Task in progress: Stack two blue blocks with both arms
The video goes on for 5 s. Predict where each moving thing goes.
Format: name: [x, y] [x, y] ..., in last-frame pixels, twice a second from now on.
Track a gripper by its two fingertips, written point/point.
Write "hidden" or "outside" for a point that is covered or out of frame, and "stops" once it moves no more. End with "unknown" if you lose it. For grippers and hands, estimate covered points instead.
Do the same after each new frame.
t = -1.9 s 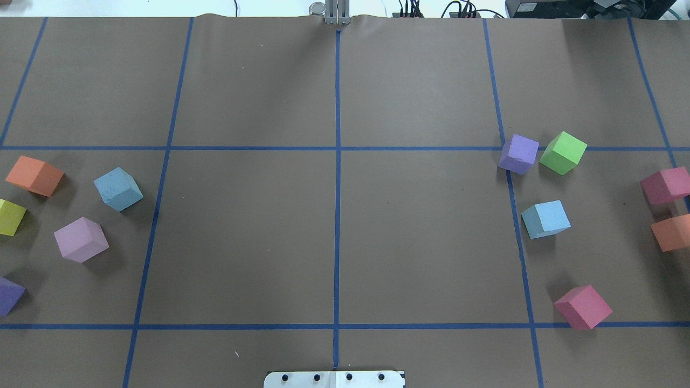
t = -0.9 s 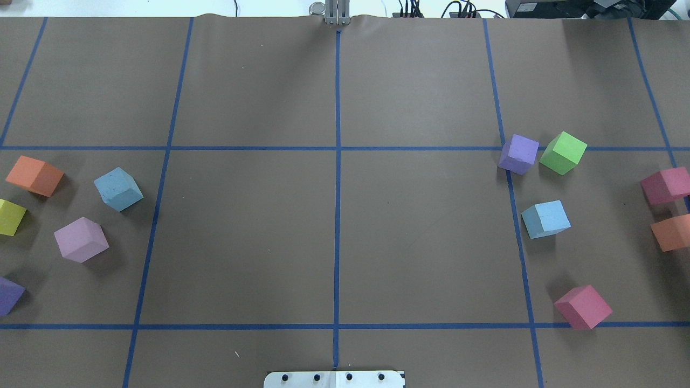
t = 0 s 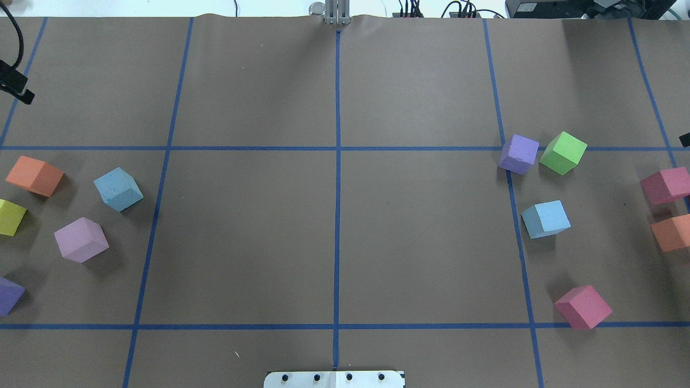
robot's left gripper: outside/[28, 99] [0, 101]/[43, 109] [27, 115]/[69, 123] [35, 121]/[77, 128] [55, 137]/[95, 142] [62, 146]/[101, 152] stops
robot's right gripper: [684, 142]/outside [634, 153]/[673, 145] [567, 165]/[607, 160] [536, 178]/[576, 179] [528, 186]/[569, 188] [533, 195]/[575, 196] [527, 206]/[568, 206] [525, 213]/[566, 211] [530, 217]/[570, 213] [528, 218]/[568, 213] [528, 218]/[558, 214]

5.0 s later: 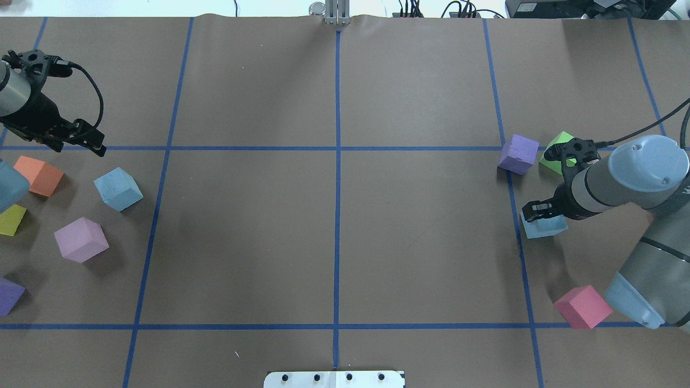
light blue block: [543, 219] [539, 217] [527, 212] [506, 206] [447, 197] [404, 198] [378, 202] [367, 209] [358, 219] [356, 225] [353, 224]
robot's left gripper: [62, 148]/[102, 152] [69, 156]/[110, 157] [70, 168]/[111, 165] [69, 172]/[110, 165] [77, 180]/[118, 166] [86, 188]/[126, 174] [88, 190]/[127, 175] [99, 190]/[134, 175] [105, 190]/[134, 178] [110, 187]/[132, 178] [117, 183]/[138, 174]
robot's right gripper: [528, 218]/[558, 214] [525, 215]/[550, 212] [513, 209]/[538, 206] [485, 195]/[511, 193] [432, 191]/[460, 190] [388, 191]/[416, 193] [364, 192]/[392, 195] [355, 200]/[383, 204] [345, 212]/[373, 215] [343, 222]/[370, 224] [335, 216]/[363, 219]

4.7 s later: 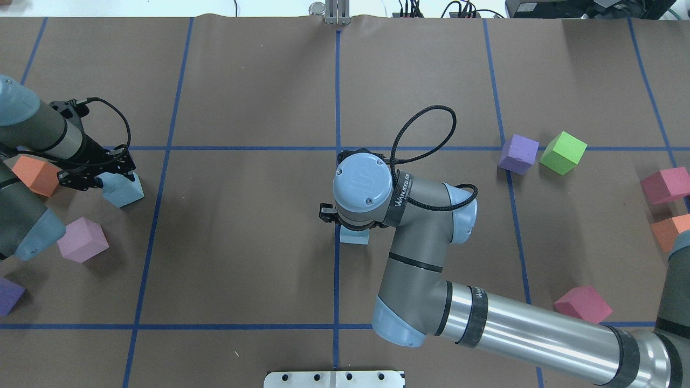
light blue block: [121, 186] [125, 184] [129, 181] [143, 174] [168, 161] [221, 130] [276, 139] [325, 159] [339, 179] [338, 192] [340, 200]
robot's left gripper: [114, 185]/[136, 176] [117, 183]/[139, 174] [117, 182]/[139, 173] [122, 181]/[144, 172] [158, 156]/[182, 150] [208, 126]/[233, 122] [263, 132]/[289, 130] [314, 152]/[338, 151] [328, 174]/[351, 174] [325, 188]/[348, 188] [328, 194]/[351, 194]
robot's right gripper: [339, 220]/[365, 223] [336, 215]/[365, 218] [332, 213]/[367, 216] [344, 189]/[388, 194] [414, 155]/[459, 157] [461, 145]/[506, 145] [509, 145]/[552, 146] [533, 142]/[576, 143] stops

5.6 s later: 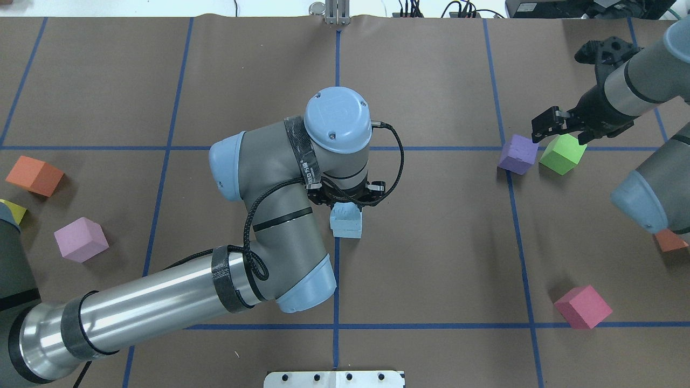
robot's left gripper: [334, 205]/[357, 206] [332, 204]/[361, 206] [323, 198]/[368, 202] [295, 148]/[340, 152] [193, 80]/[238, 86] [42, 30]/[88, 43] outside outside outside outside outside
robot's right gripper: [535, 139]/[578, 140] [534, 139]/[577, 140] [532, 138]/[575, 139] [534, 135]/[577, 136] [584, 113]/[628, 110] [665, 110]/outside outside outside outside outside outside

